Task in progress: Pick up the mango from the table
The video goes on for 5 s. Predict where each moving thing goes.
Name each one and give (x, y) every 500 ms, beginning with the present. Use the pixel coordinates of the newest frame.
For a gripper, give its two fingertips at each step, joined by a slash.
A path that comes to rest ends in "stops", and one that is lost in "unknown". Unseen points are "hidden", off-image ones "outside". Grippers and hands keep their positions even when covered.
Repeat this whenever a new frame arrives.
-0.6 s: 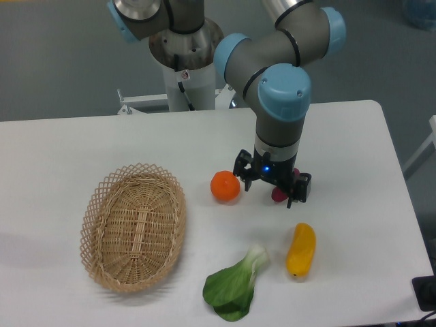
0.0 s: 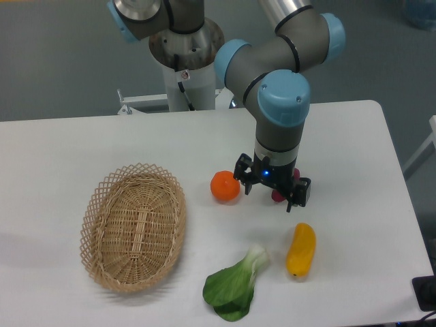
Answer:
yellow mango: (301, 250) (301, 250) (301, 250) (301, 250) (301, 250) (301, 250) (301, 251) (298, 250) (293, 246) (277, 240) (229, 227)
gripper: (288, 208)/(250, 192) (291, 216)/(253, 200) (309, 232)/(271, 215) (324, 254)/(288, 238) (319, 255)/(284, 238) (322, 256)/(288, 240) (320, 256)/(286, 240) (315, 256)/(294, 247) (320, 256)/(299, 249) (294, 239)/(270, 234) (235, 226)/(209, 222)

